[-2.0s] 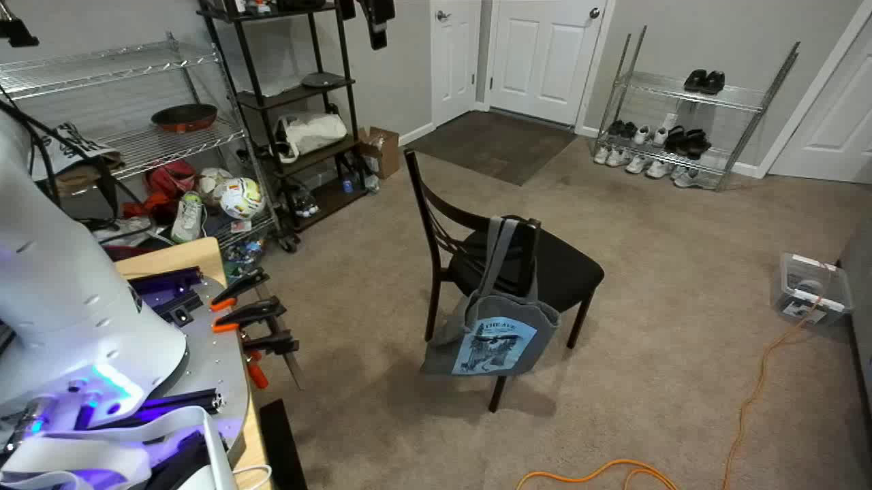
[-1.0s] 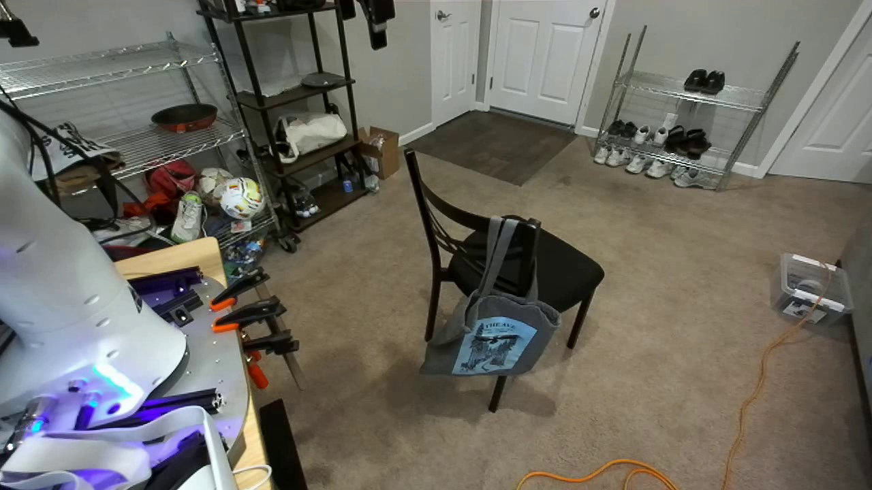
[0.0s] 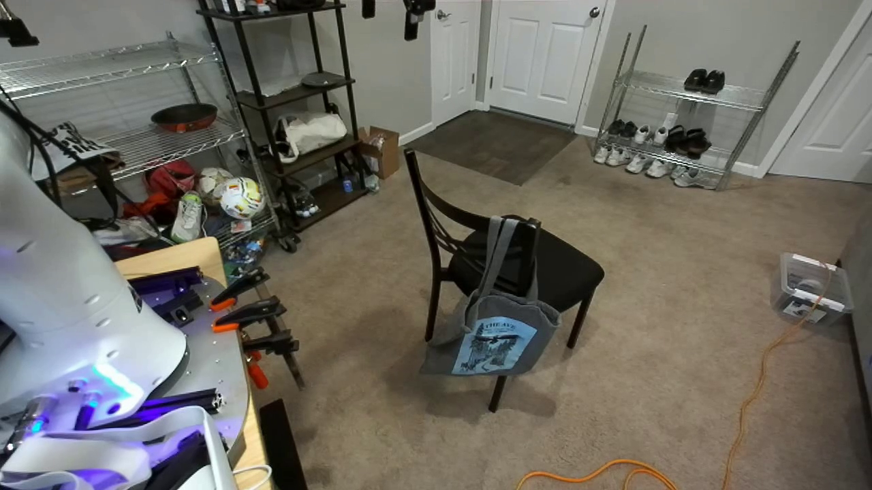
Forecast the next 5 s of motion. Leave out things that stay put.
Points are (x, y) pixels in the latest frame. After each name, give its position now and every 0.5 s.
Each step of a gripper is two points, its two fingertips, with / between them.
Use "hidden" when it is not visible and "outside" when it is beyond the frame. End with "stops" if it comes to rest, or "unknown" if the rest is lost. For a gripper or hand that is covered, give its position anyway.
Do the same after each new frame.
gripper: (409, 40)/(371, 20) (407, 53)/(365, 33) (405, 64)/(359, 44) (405, 63)/(359, 43) (406, 66)/(360, 46) (441, 90)/(390, 70) (484, 115)/(443, 100) (535, 117)/(505, 118) (535, 115)/(506, 117) (511, 143)/(487, 144) (477, 203)/(469, 207)

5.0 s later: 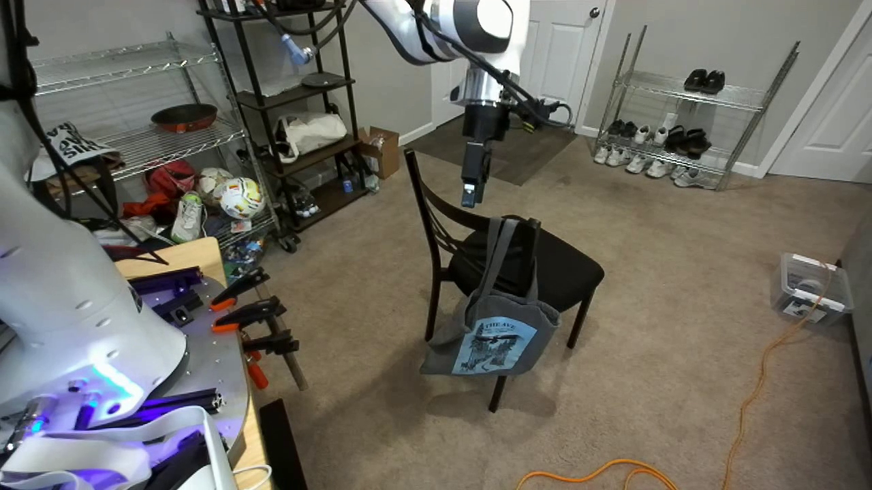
gripper: (477, 203)/(469, 207) (469, 203)/(476, 207) (465, 204)/(476, 206) (465, 204)/(476, 206) (465, 204)/(476, 206) (465, 204)/(476, 206) (465, 204)/(476, 206) (475, 201)/(487, 204) (520, 184)/(533, 192) (531, 188)/(533, 206) (531, 189)/(517, 211)

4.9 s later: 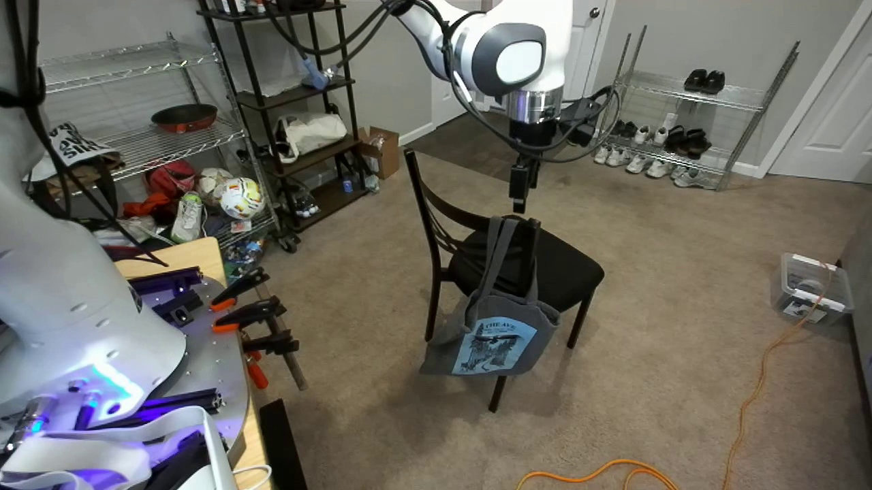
gripper: (531, 189)/(519, 212) (531, 190)/(515, 212) (532, 189)/(516, 212) (522, 197)/(505, 221) (511, 208)/(493, 231) (512, 212)/(493, 235) (508, 217)/(490, 239) (512, 213)/(495, 236) (514, 212)/(500, 233) (515, 206)/(497, 229) (511, 212)/(501, 225)

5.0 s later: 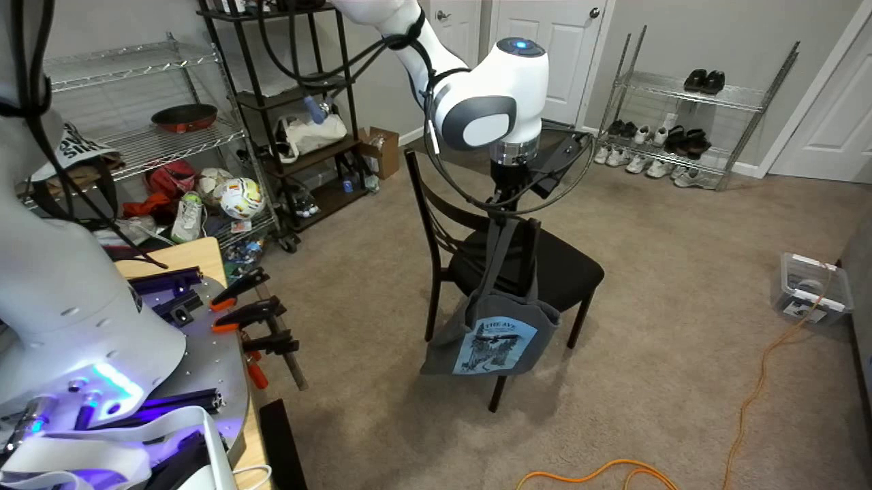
gripper: (511, 212)/(501, 225) (504, 221)/(501, 225) (509, 205)/(499, 217) (515, 189)/(493, 214) (510, 201)/(491, 221) (503, 213)/(496, 219) (501, 218)/(495, 224) (507, 212)/(489, 230) (518, 206)/(493, 228) (514, 214)/(502, 225) (508, 219)/(506, 221)

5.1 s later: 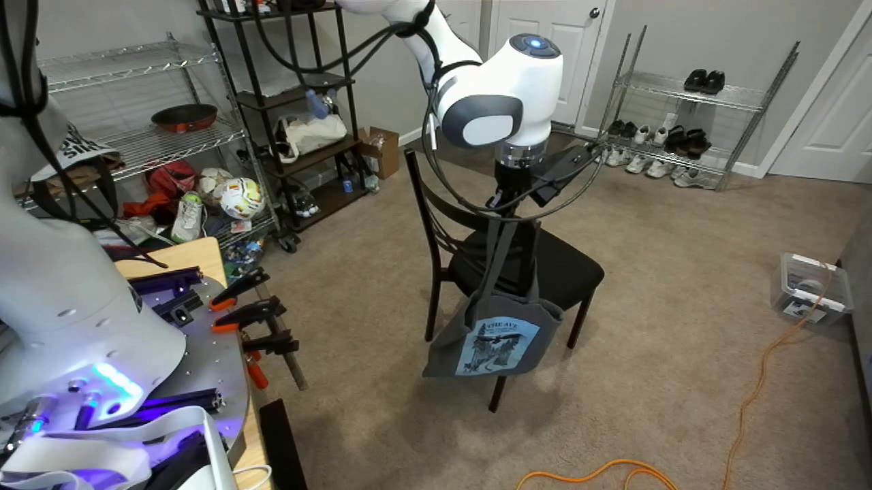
gripper: (508, 219)/(506, 220) (507, 219)/(506, 220) (498, 217)/(497, 218) (499, 212)/(498, 213) (492, 194)/(491, 195) (476, 196)/(475, 197) (472, 197)/(471, 198) (467, 197)/(466, 198) (465, 201)/(464, 202) (463, 214)/(462, 215) (467, 210)/(466, 211)

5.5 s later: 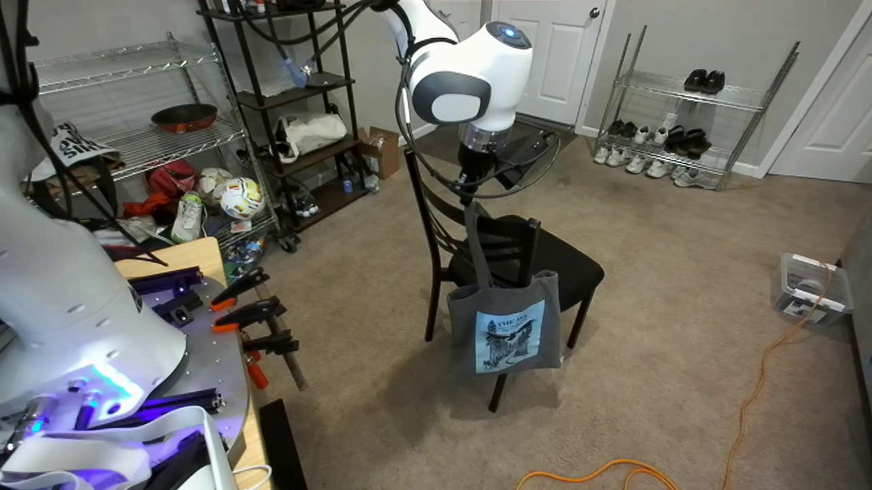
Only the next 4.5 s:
gripper: (465, 203)/(465, 204) (470, 205)/(469, 207) (479, 203)/(466, 215) (492, 201)/(468, 223) (497, 205)/(472, 226) (495, 209)/(470, 229) (491, 216)/(476, 229) (489, 217)/(485, 221) (489, 216)/(487, 218) (499, 205)/(497, 207)

